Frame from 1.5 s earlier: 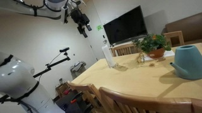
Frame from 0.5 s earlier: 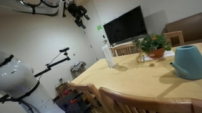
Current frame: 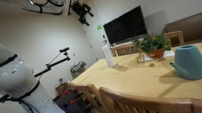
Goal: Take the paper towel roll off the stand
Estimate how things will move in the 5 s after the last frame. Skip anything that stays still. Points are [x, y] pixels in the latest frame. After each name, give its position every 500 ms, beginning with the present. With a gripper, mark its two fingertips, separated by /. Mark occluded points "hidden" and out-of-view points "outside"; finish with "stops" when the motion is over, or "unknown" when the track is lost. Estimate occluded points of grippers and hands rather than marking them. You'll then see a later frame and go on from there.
gripper: [93, 17]/[89, 25] [94, 17]/[89, 26] [95, 15]/[90, 24] [97, 18]/[92, 26] [98, 20]/[93, 27] [101, 27]/[95, 33] [104, 35]/[98, 39] [105, 37]/[99, 41] [105, 38]/[99, 42] [106, 41]/[100, 44] [106, 43]/[100, 47]

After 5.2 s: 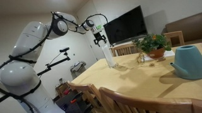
white paper towel roll: [108, 56] [108, 56] [108, 56] [108, 56] [108, 56] [109, 56] [110, 56] [111, 55] [112, 55] stops
gripper: [106, 43]/[100, 47] [107, 43]/[102, 46] [108, 43]/[103, 46] [108, 44]/[103, 47] [107, 44]/[103, 48] [108, 45]/[104, 48] [107, 46]/[105, 47] [108, 46]/[106, 47] [108, 44]/[107, 45] [108, 43]/[109, 43] [109, 43]/[110, 43]

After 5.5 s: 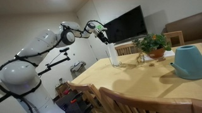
gripper: [109, 43]/[108, 44] [110, 44]/[108, 45] [110, 44]/[108, 45] [109, 44]/[108, 45] [109, 44]/[108, 45] [109, 44]/[108, 45] [109, 44]/[108, 44] [108, 40]/[107, 40] [110, 40]/[111, 41] stops

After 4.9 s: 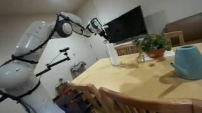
gripper: [109, 41]/[111, 42] [109, 43]/[111, 44] [110, 45]/[112, 46] [111, 46]/[112, 46] [112, 46]/[112, 46] [111, 46]/[111, 46] [112, 44]/[112, 44] [113, 44]/[113, 44] [113, 44]/[113, 44] [112, 46]/[114, 45] [111, 47]/[115, 45]

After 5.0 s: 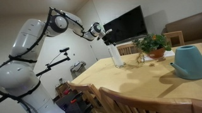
gripper: [111, 47]/[115, 45] [111, 46]/[113, 45] [110, 45]/[111, 44] [110, 46]/[110, 47] [111, 46]/[110, 48] [112, 46]/[110, 47] [112, 46]/[110, 47] [112, 46]/[111, 47] stops

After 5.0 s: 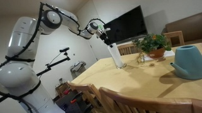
white paper towel roll: [116, 56] [116, 54] [116, 53] [117, 52] [117, 52] [118, 51] [119, 52] [119, 53] stops
gripper: [113, 46]/[112, 47] [113, 46]/[112, 46] [112, 44]/[112, 45] [112, 44]/[112, 43] [111, 43]/[113, 42] [112, 43]/[114, 42] [112, 46]/[114, 44] [113, 46]/[115, 44] [112, 47]/[117, 43] [109, 45]/[113, 43] [107, 44]/[110, 43]

